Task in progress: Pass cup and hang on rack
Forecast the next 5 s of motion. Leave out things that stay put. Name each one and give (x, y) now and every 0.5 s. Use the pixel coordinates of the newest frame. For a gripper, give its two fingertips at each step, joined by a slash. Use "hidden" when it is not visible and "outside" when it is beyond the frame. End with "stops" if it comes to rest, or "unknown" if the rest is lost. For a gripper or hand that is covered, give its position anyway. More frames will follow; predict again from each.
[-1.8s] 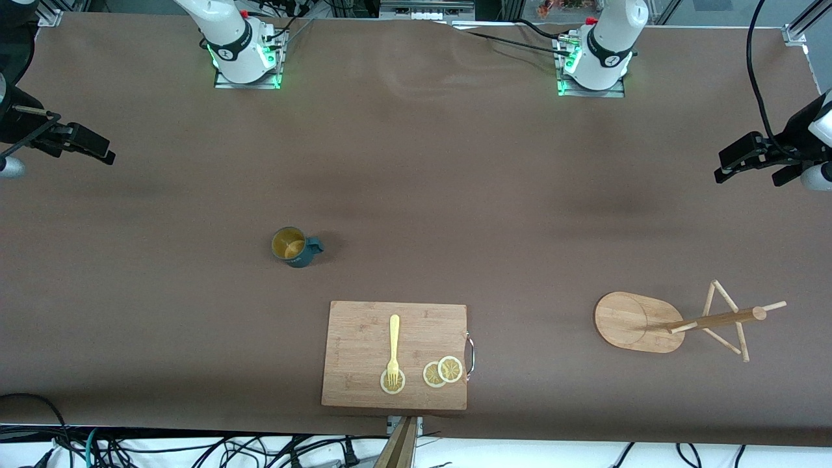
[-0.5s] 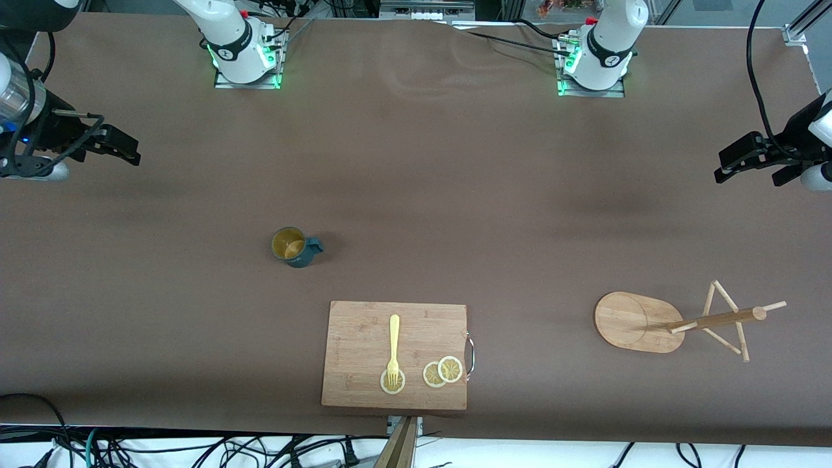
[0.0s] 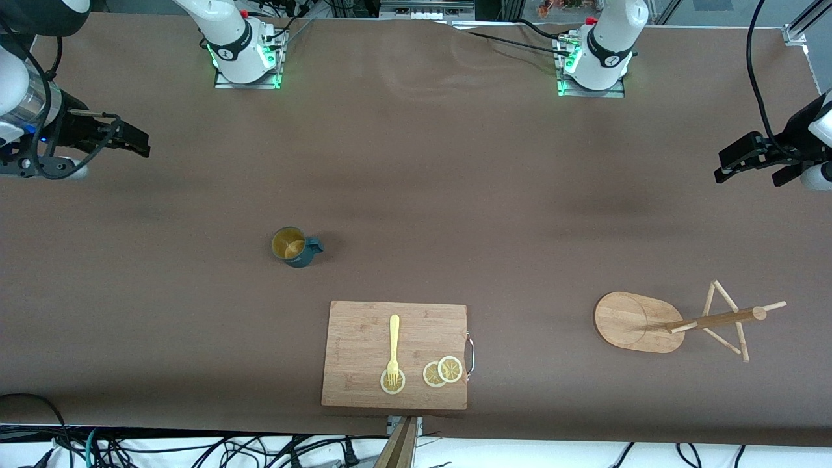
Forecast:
teal cup with yellow interior: (295, 247) (295, 247) (295, 247) (295, 247) (295, 247) (296, 250) (312, 246) (371, 232) (432, 218) (451, 213) (451, 213)
robot's left gripper: (718, 177)/(771, 180) (718, 177)/(771, 180) (718, 178)/(771, 180) (718, 177)/(772, 180) (718, 177)/(772, 180) (718, 177)/(772, 180) (718, 177)/(772, 180) (718, 177)/(772, 180) (718, 177)/(772, 180) (715, 178)/(767, 181) (685, 179)/(729, 183)
robot's right gripper: (95, 149)/(145, 152) (141, 159)/(189, 157) (208, 218)/(250, 214) (236, 246)/(273, 246) (257, 246)/(287, 246) (273, 250)/(276, 250) (286, 245)/(288, 245) (382, 218)/(384, 218) (428, 211)/(430, 211) (428, 215)/(441, 214) (383, 209)/(423, 210)

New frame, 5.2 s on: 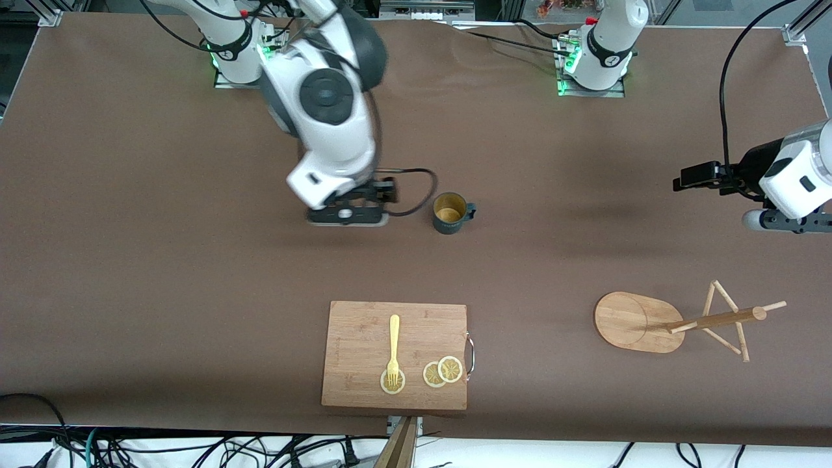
robot's left gripper: (676, 184)/(719, 188) (662, 193)/(703, 195) (637, 188)/(672, 197) (643, 198)/(661, 226) (616, 181)/(621, 219) (584, 187)/(585, 223) (529, 200)/(531, 235) (503, 201)/(504, 234) (493, 196)/(493, 228) (480, 192)/(480, 224) (469, 191)/(470, 223)
robot's right gripper: (340, 206)/(383, 207) (182, 191)/(233, 194) (76, 185)/(131, 184) (66, 185)/(117, 179) (48, 169)/(101, 165) (26, 152)/(79, 150) (29, 149)/(82, 147) (35, 151)/(87, 148) stops

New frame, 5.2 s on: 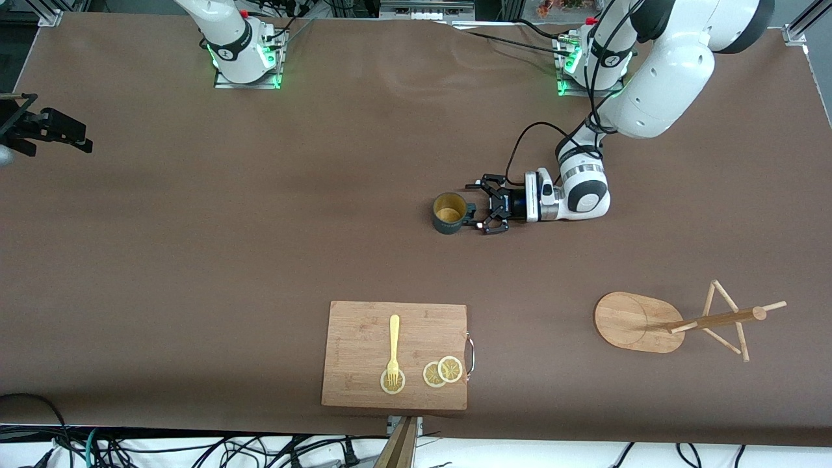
teal cup with yellow interior: (451, 213) (448, 211) (451, 214) (472, 224) (516, 224) (574, 209) (612, 201) (640, 206) (665, 225) (683, 248) (706, 262)
robot's left gripper: (465, 190)/(466, 222) (463, 194)/(464, 221) (463, 207)/(464, 214) (477, 217)/(478, 225) (527, 219)/(528, 226) (587, 198)/(587, 206) (630, 187)/(626, 195) (654, 193)/(649, 200) (687, 211)/(680, 216) (705, 240)/(696, 244) (723, 246)/(714, 249)

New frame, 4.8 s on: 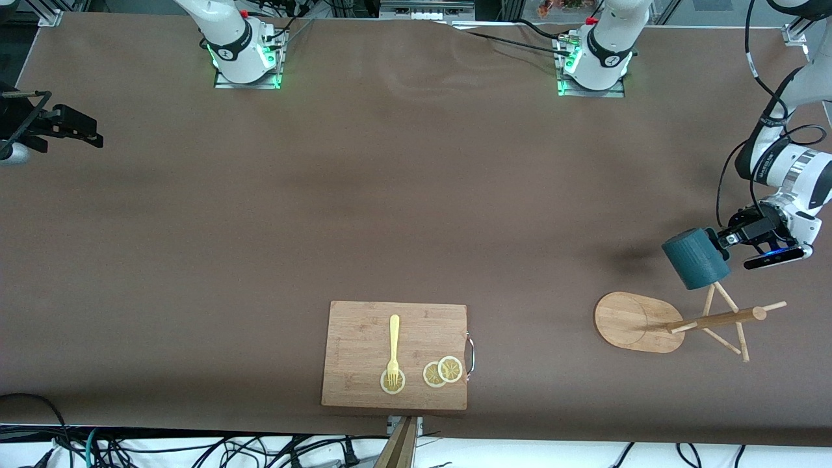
teal cup with yellow interior: (697, 257) (719, 270) (723, 281) (714, 288) (711, 290) stops
robot's left gripper: (718, 245)/(709, 248) (741, 255)/(731, 256) (748, 266)/(738, 267) (739, 276)/(729, 277) (735, 279)/(725, 279) (744, 280)/(721, 281) (753, 272)/(713, 274) (750, 242)/(727, 252) (823, 193)/(814, 212) outside outside

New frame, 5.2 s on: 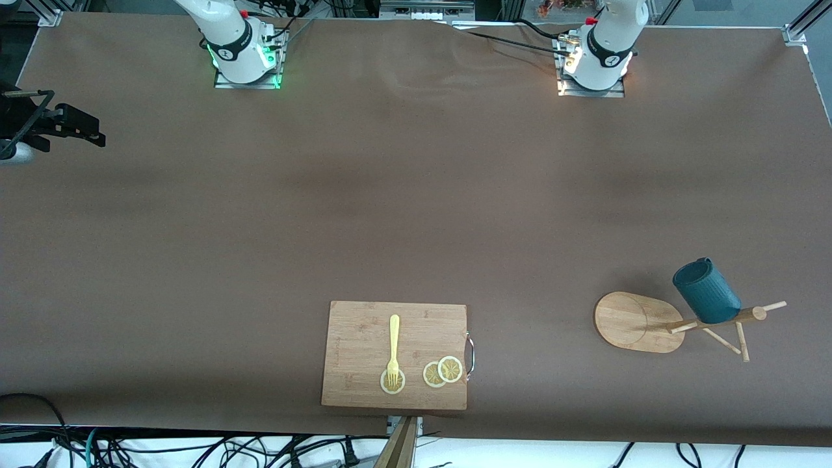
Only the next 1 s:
robot's left gripper: outside (708, 153)/(762, 154) (670, 186)/(719, 187)

